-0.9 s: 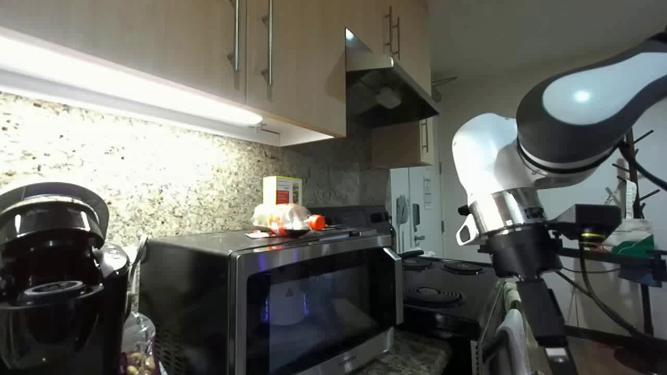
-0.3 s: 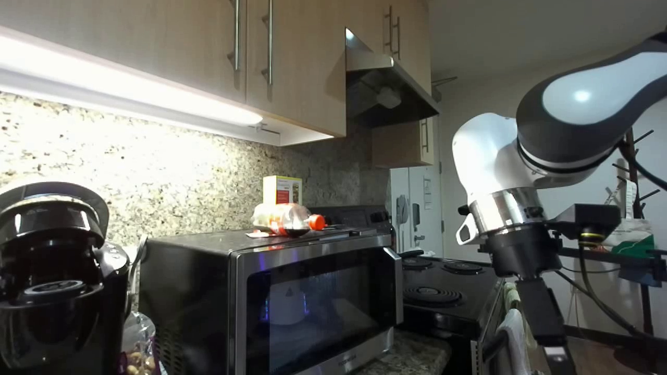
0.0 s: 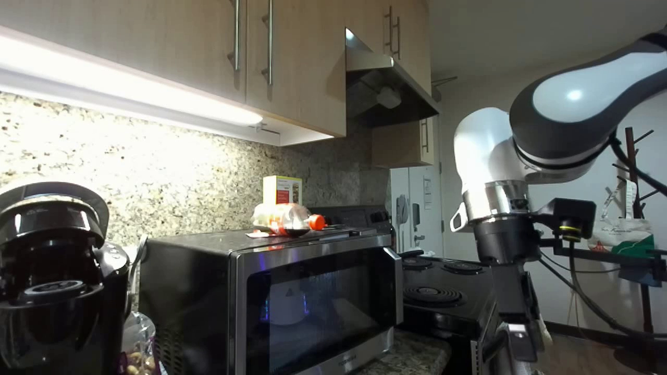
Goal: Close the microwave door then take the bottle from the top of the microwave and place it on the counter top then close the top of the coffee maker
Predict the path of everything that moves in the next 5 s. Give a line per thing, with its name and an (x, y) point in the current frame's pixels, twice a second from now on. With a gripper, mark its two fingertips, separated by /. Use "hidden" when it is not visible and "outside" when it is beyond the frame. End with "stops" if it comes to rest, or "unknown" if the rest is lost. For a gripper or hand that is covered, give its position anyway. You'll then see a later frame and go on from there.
gripper: (539, 353)/(531, 365) (498, 307)/(472, 309) (470, 268)/(444, 279) (437, 255)/(412, 266) (417, 253)/(391, 263) (396, 243)/(372, 257) (379, 244)/(355, 256) (378, 250)/(355, 256) (389, 243)/(369, 247) (388, 247)/(370, 250) (368, 263)/(348, 268)

